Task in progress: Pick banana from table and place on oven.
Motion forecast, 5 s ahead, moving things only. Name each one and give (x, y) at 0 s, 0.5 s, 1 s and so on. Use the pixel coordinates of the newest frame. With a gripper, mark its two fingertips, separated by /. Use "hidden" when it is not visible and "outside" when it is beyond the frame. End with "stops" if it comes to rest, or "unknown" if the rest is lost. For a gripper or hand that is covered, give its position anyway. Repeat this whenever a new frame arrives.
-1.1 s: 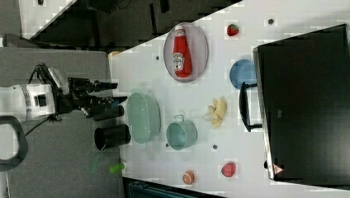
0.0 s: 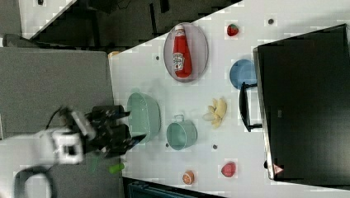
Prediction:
plush peeled banana: (217, 113) (217, 113) (217, 113) (217, 112) (210, 111) (194, 109) (172, 107) (130, 109) (177, 97) (245, 102) (300, 120)
black two-finger gripper: (130, 113)/(145, 136) (161, 112)/(176, 132) (192, 110)/(206, 128) (206, 111)/(217, 125) (203, 111)/(212, 122) (188, 110)/(195, 119) (166, 110)/(172, 117) (121, 111)/(125, 119) (170, 100)/(176, 109) (237, 109)/(245, 116) (282, 133)/(297, 149)

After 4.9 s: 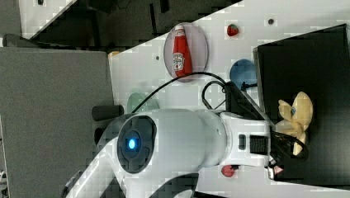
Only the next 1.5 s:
plush peeled banana: (294, 120) (304, 121) (306, 123) (308, 125)
black two-finger gripper: (284, 131)/(293, 138) (240, 128)/(256, 149) (179, 119)/(194, 142) (117, 111)/(133, 135)

